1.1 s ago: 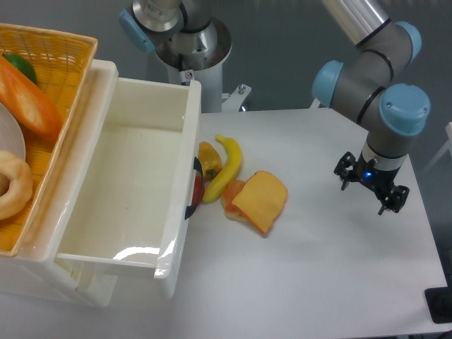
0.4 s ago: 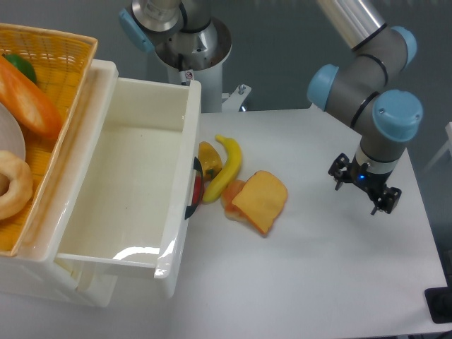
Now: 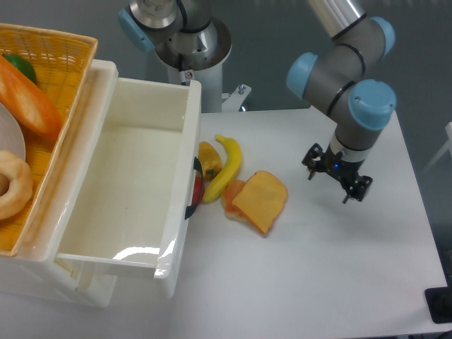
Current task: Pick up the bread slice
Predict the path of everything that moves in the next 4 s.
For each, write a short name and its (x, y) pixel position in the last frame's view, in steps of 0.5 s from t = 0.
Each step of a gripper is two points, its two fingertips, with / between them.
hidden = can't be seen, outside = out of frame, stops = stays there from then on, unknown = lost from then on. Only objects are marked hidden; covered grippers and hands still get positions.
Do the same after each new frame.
bread slice: (261, 201) (261, 201) (261, 201) (261, 201) (261, 202) (265, 205) (276, 209) (315, 220) (370, 232)
gripper: (346, 199)/(315, 177) (312, 200)/(279, 181) (280, 206)/(251, 186) (265, 200)/(239, 180) (258, 198)/(243, 186) (254, 194)/(251, 191) (262, 193)/(262, 193) (311, 199)/(311, 199) (370, 215)/(370, 215)

